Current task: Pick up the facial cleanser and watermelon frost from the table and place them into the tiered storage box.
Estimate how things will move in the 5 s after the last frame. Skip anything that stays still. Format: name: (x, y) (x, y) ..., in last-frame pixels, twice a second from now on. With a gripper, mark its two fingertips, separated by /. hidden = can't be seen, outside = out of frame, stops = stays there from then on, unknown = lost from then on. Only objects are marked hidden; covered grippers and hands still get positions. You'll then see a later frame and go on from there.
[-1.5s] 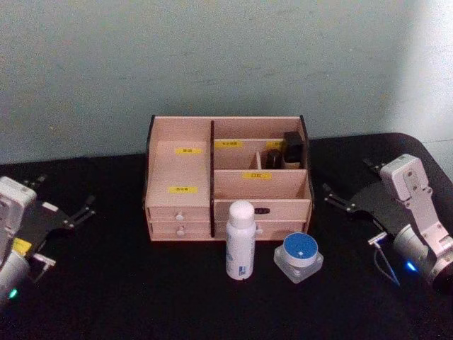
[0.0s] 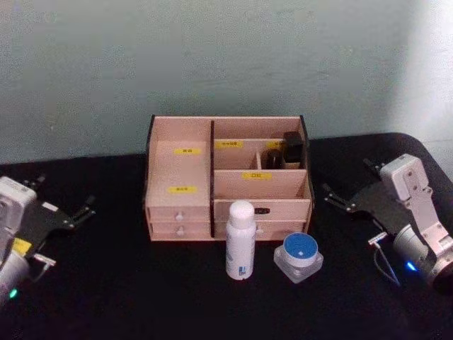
robot's right gripper: (327, 187)/(366, 163) (327, 187)/(366, 163) (326, 186)/(364, 162) (330, 183)/(369, 157) (315, 206)/(351, 173) (286, 240)/(316, 201) (263, 247)/(291, 210) (241, 251)/(268, 214) (230, 246)/(257, 213) (224, 247)/(250, 214) (224, 246)/(251, 214)

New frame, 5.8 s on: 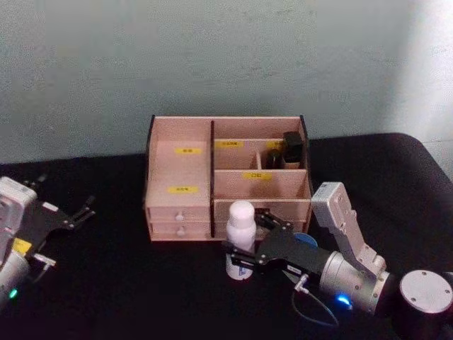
white bottle: (241, 241) (241, 240) (241, 239) (243, 232) (244, 207) (246, 161) (248, 130) (248, 127) (247, 131) (246, 136) (245, 142)
robot's right gripper: (225, 244)/(249, 216) (229, 239)/(245, 220) (229, 239)/(245, 220) (229, 238)/(245, 218) (232, 210)/(249, 190) (234, 156)/(254, 140) (235, 127)/(256, 113) (235, 124)/(256, 111) (235, 127)/(256, 115) (234, 132)/(254, 120) (233, 139)/(252, 127)

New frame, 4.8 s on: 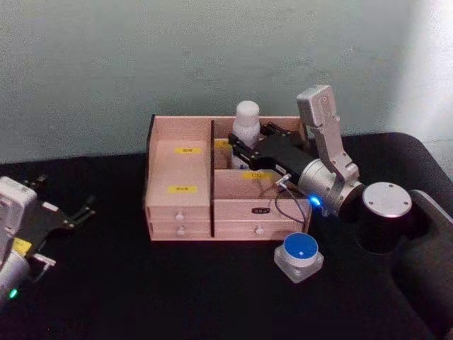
white bottle: (245, 140) (245, 146) (245, 147) stops
robot's right gripper: (233, 136)/(253, 124) (233, 143)/(252, 131) (233, 143)/(252, 131) (229, 146)/(258, 128) (229, 143)/(262, 121) (250, 157)/(283, 129) (277, 199)/(309, 167) (291, 244)/(320, 211) (293, 255)/(321, 223) (291, 258)/(318, 229) (288, 259)/(315, 230)

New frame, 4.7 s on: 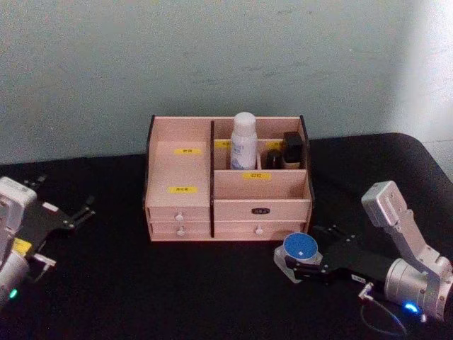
clear jar with blue lid: (299, 257) (299, 257) (299, 257) (299, 257) (299, 257) (299, 256) (299, 256) (299, 256) (296, 254) (280, 240) (254, 218)
robot's right gripper: (289, 259)/(316, 230) (288, 259)/(315, 230) (287, 259)/(314, 230) (287, 260)/(314, 231) (287, 260)/(314, 231) (290, 255)/(309, 234) (290, 255)/(309, 234) (290, 255)/(309, 235) (288, 253)/(307, 231) (274, 245)/(292, 221) (247, 220)/(264, 193)

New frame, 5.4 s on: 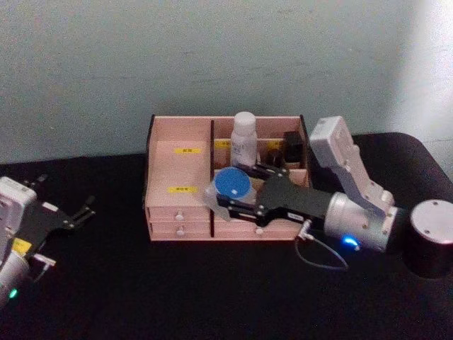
clear jar with blue lid: (229, 194) (214, 181) (199, 169) (183, 156) (182, 161) stops
robot's right gripper: (222, 197)/(240, 170) (191, 173)/(210, 149) (174, 159)/(194, 139) (173, 155)/(193, 136) (171, 161)/(192, 143) (173, 161)/(193, 144) (173, 162)/(193, 144) (169, 166)/(197, 141) (171, 156)/(200, 129) (205, 192)/(230, 157) (267, 227)/(293, 190)

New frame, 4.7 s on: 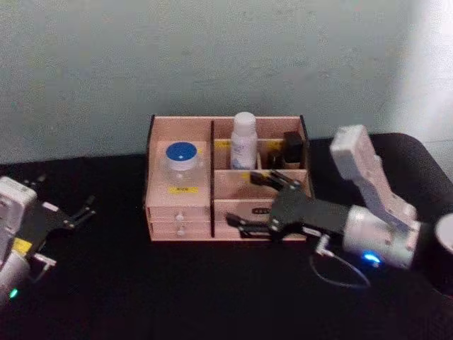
robot's right gripper: (228, 215)/(252, 176) (295, 209)/(326, 177) (362, 166)/(406, 151) (359, 182)/(403, 168) stops

